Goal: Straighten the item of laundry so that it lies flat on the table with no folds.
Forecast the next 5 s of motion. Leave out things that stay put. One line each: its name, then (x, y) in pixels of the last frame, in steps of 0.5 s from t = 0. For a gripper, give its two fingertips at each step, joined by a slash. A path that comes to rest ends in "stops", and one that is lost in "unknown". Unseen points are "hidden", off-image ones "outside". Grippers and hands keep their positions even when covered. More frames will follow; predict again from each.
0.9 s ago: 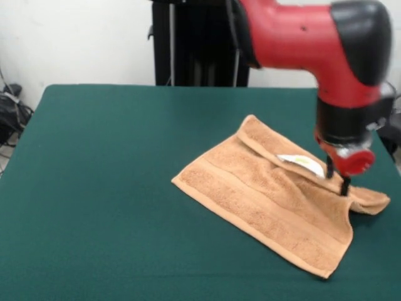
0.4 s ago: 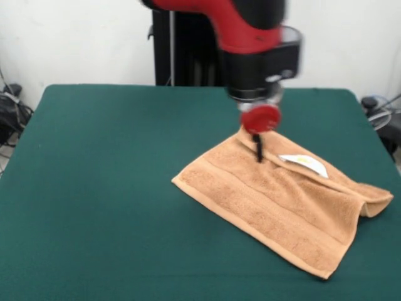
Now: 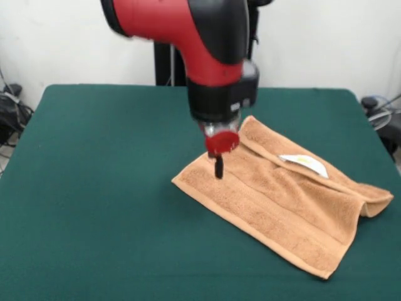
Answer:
gripper: (219, 188)/(211, 174) (218, 191)/(208, 175) (215, 193)/(204, 177) (213, 195)/(199, 180) (214, 195)/(197, 183) stops

